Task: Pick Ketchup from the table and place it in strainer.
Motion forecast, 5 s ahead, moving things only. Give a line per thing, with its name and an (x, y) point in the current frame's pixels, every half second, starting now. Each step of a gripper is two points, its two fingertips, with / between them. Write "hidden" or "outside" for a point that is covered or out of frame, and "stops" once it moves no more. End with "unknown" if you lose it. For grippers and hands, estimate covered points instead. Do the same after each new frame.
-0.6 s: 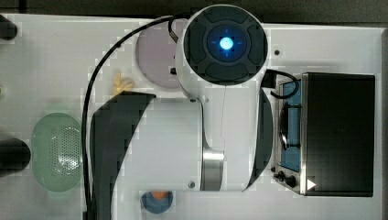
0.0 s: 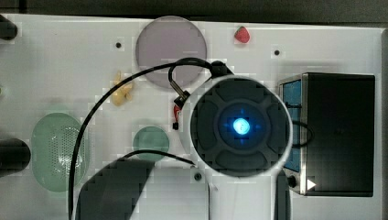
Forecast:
red ketchup bottle: (184, 122) hidden hidden (184, 122) (184, 122) (184, 119) (185, 112) (139, 105) (84, 129) (67, 137) hidden
gripper: (220, 144)/(191, 111) (206, 129)/(177, 115) (205, 128)/(177, 128) (203, 121)/(177, 123) (198, 129)/(175, 131) (197, 127)/(179, 129) (197, 120)/(176, 120) (148, 108)/(123, 108) (85, 141)/(62, 141) (63, 150)/(38, 147) (82, 149)/(54, 142)

